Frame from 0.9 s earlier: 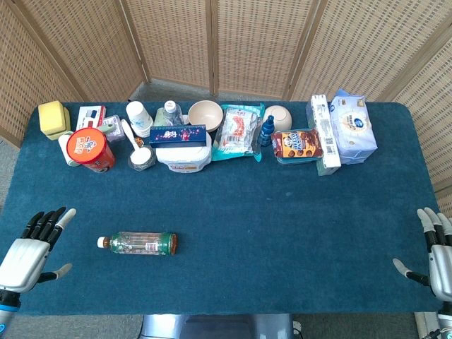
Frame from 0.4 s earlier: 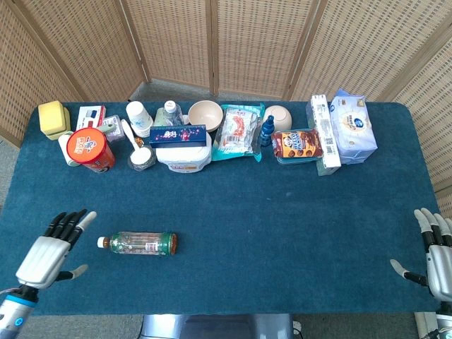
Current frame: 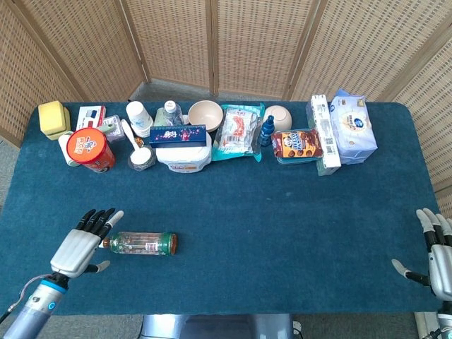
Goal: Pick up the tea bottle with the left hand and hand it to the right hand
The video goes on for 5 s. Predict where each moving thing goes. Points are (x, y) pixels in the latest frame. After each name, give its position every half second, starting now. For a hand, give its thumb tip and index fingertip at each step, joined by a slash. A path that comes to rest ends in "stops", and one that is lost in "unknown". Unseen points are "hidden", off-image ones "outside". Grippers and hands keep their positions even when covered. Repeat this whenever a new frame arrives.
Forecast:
tea bottle with green label and white cap: (139, 244) (139, 244) (139, 244) (138, 244) (143, 237) (168, 231) (211, 229) (252, 236) (259, 232) (264, 229) (267, 227)
left robot hand: (109, 263)/(122, 213) (121, 261)/(136, 215) (124, 260)/(139, 222) (125, 259)/(131, 227) (130, 253)/(135, 221) (154, 245)/(161, 213) (193, 242)/(205, 208) (230, 247)/(246, 213) (238, 244)/(252, 210) (243, 242)/(256, 207) (247, 241)/(259, 206)
right robot hand: (393, 260)/(418, 210) (395, 260)/(421, 210) (395, 261)/(423, 210) (394, 261)/(420, 211) (386, 264)/(407, 214) (360, 266)/(374, 215) (333, 267)/(339, 213) (323, 267)/(324, 213) (315, 265)/(314, 211) (307, 261)/(305, 208) (299, 255)/(297, 203)

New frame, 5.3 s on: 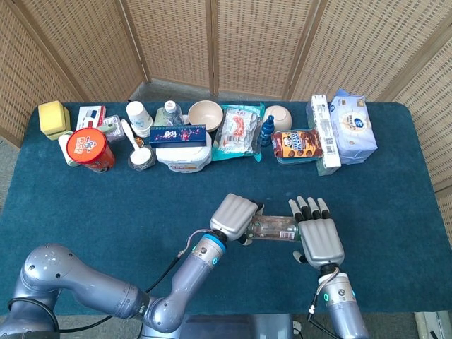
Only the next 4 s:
tea bottle with green label and white cap: (271, 227) (272, 228) (273, 229) (273, 230) (273, 227) (276, 222) (281, 214) (286, 204) (293, 193)
left robot hand: (251, 242)/(263, 207) (253, 242)/(265, 207) (253, 242)/(265, 208) (254, 243)/(266, 208) (250, 242)/(267, 201) (235, 234)/(255, 184) (189, 218)/(204, 163) (112, 215)/(113, 160) (61, 234)/(52, 180)
right robot hand: (294, 253)/(291, 201) (297, 245)/(289, 194) (296, 244)/(292, 209) (297, 245)/(295, 214) (298, 242)/(297, 212) (297, 239)/(299, 209) (295, 232)/(300, 205) (291, 222)/(301, 196) (286, 211)/(305, 188)

